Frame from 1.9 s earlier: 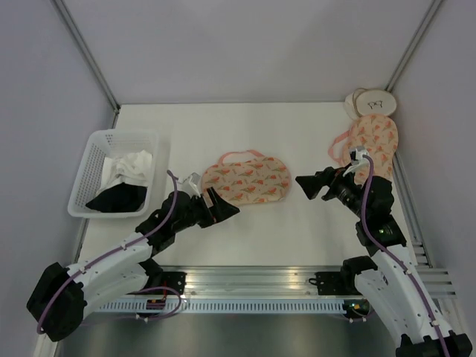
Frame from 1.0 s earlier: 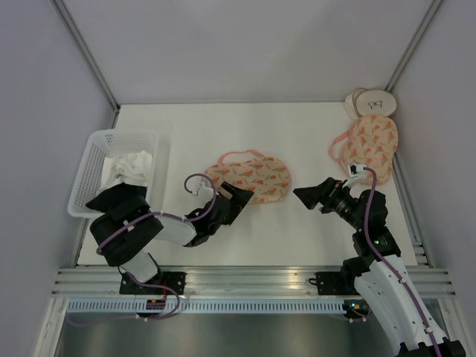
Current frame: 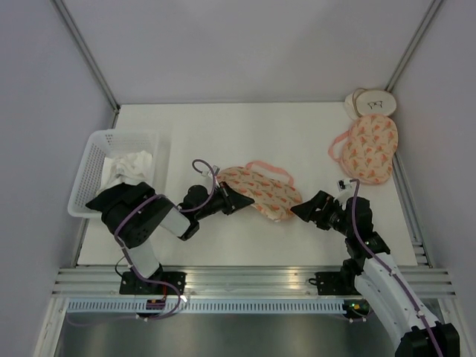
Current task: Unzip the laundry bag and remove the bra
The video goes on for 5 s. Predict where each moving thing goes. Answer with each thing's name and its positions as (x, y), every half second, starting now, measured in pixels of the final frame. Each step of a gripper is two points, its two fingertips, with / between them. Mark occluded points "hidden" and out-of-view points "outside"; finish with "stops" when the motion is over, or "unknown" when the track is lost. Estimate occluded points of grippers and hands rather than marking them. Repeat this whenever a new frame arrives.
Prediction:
peach patterned laundry bag: (259, 191) (257, 193) (256, 193) (252, 194) (253, 196) (251, 197) (242, 193) (241, 192) (239, 191) stops
robot's left gripper: (254, 200)/(254, 200) (249, 200)/(249, 200) (249, 205)/(249, 205) (246, 208)/(246, 208) (247, 210)/(247, 210) (243, 209)/(243, 209) (233, 201)/(233, 201) stops
robot's right gripper: (292, 208)/(305, 214) (284, 220)/(296, 223) (267, 228)/(279, 229) (264, 217)/(268, 218) (270, 225)/(270, 225) (271, 225)/(271, 225) (276, 238)/(284, 237) (262, 229)/(272, 227) (249, 223)/(258, 220) (252, 225)/(264, 221) (257, 222)/(267, 219)

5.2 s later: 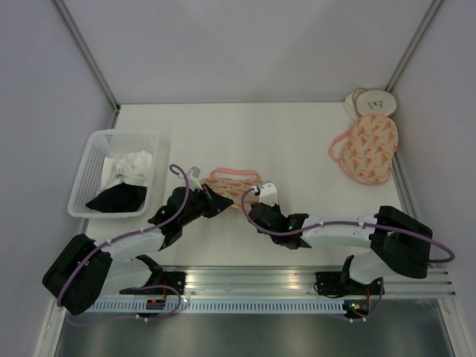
peach patterned laundry bag: (235, 191) (234, 190) (235, 192) (250, 187) (252, 188) (250, 190) (250, 190) (258, 185) (276, 186) (276, 197) (280, 199)
robot's left gripper: (232, 201)/(232, 201) (232, 201)/(232, 201) (229, 202)/(229, 202) (236, 191)/(241, 189) (227, 209)/(239, 203) (234, 224)/(244, 216) (238, 213)/(238, 213) (240, 201)/(240, 201) (227, 195)/(242, 189) (237, 221)/(247, 213) (245, 213)/(245, 213)
robot's right gripper: (259, 218)/(268, 215) (262, 205)/(262, 205) (274, 211)/(274, 211) (273, 223)/(273, 223) (259, 225)/(259, 225) (247, 228)/(247, 228) (253, 229)/(253, 229) (276, 221)/(276, 221) (259, 223)/(259, 223) (245, 228)/(245, 228) (250, 230)/(250, 230)

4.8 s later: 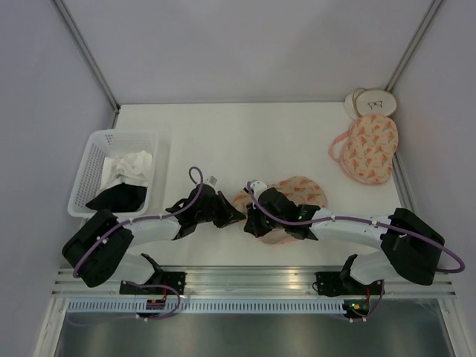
peach patterned laundry bag: (281, 202) (279, 195) (279, 197) (267, 211) (269, 217) (251, 195) (270, 189) (266, 191) (264, 192) (258, 183) (269, 183)
robot's left gripper: (244, 217)/(244, 217) (237, 202)/(237, 202) (228, 184)/(239, 179) (231, 216)/(243, 209) (241, 212)/(241, 212) (226, 190)/(226, 190) (237, 175)/(247, 169) (241, 218)/(252, 212) (251, 211)/(251, 211) (242, 195)/(242, 195) (246, 182)/(255, 179)
robot's right gripper: (245, 229)/(245, 229) (269, 225)/(269, 225) (275, 219)/(275, 219) (247, 226)/(247, 226) (245, 226)/(245, 226) (264, 232)/(264, 232) (269, 231)/(269, 231) (252, 223)/(252, 223) (251, 224)/(251, 224) (270, 226)/(270, 226) (275, 220)/(275, 220)

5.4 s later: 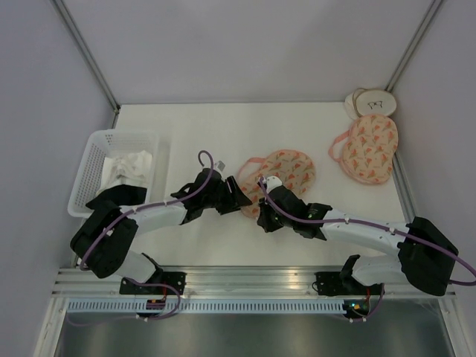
peach patterned laundry bag: (277, 184) (289, 195) (278, 193) (261, 191) (262, 192) (263, 192) (264, 192) (265, 192) (268, 194) (284, 193) (290, 193)
robot's left gripper: (240, 207)/(250, 202) (253, 210)/(253, 210) (241, 203)/(241, 203) (236, 226)/(243, 222) (222, 221)/(231, 216) (214, 218)/(223, 212) (212, 220)/(221, 215) (210, 221)/(218, 216) (210, 223)/(219, 218) (231, 207)/(242, 205) (246, 203)/(258, 203)
robot's right gripper: (258, 222)/(258, 222) (256, 225)/(256, 225) (267, 229)/(267, 229) (288, 223)/(288, 223) (287, 211)/(304, 209) (242, 206)/(256, 200) (235, 195)/(246, 190) (243, 195)/(243, 195) (272, 170)/(272, 170) (329, 178)/(354, 185) (304, 190)/(329, 194)

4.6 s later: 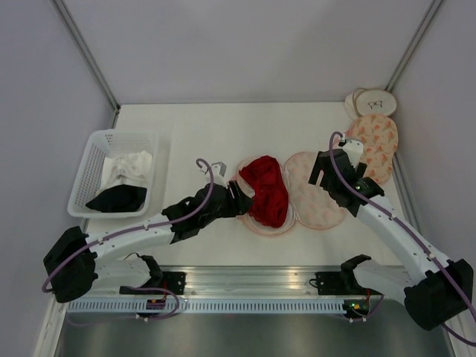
red bra: (266, 191) (266, 191) (269, 192) (274, 192) (274, 191) (274, 190) (221, 161) (127, 126) (130, 176) (128, 182) (129, 184)
robot's left gripper: (240, 202)/(252, 201) (248, 201)/(260, 201) (257, 197)/(267, 197) (272, 194)/(281, 194) (273, 197)/(273, 197) (265, 173)/(265, 173) (206, 115)/(206, 115) (101, 69)/(101, 69) (108, 128)/(108, 128) (76, 122)/(76, 122) (106, 145)/(106, 145)
robot's right gripper: (318, 175)/(344, 183) (302, 191)/(326, 195) (300, 193)/(324, 196) (299, 194)/(324, 197) (300, 193)/(323, 196) (301, 193)/(324, 196) (298, 195)/(321, 198) (291, 194)/(313, 196) (288, 195)/(309, 195) (286, 193)/(307, 193) (285, 192)/(305, 192)

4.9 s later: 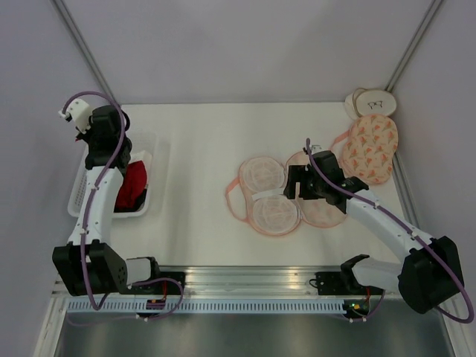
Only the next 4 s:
peach patterned laundry bag: (291, 193) (291, 193) (291, 193) (291, 193) (291, 193) (284, 190) (266, 188) (255, 189) (249, 191)
red bra: (128, 184) (136, 187) (146, 188) (151, 187) stops
white plastic basket: (115, 173) (120, 173) (130, 174) (137, 174) stops
white garment: (126, 170) (132, 170) hidden (148, 169) stops
black garment: (118, 199) (123, 199) (132, 199) (138, 199) stops
robot's left gripper: (95, 136)/(95, 136) (140, 163)/(140, 163) (156, 171)/(173, 154) (194, 177)/(214, 170) (213, 201)/(233, 199) (210, 205)/(230, 201) (207, 203)/(226, 198) (203, 203)/(222, 198) (210, 203)/(229, 201)
robot's right gripper: (285, 192)/(305, 191) (280, 195)/(301, 194) (287, 190)/(311, 191) (321, 183)/(344, 195) (339, 205)/(357, 221) (340, 211)/(340, 211) (310, 176)/(310, 176) (239, 207)/(241, 206) (248, 197)/(264, 187)

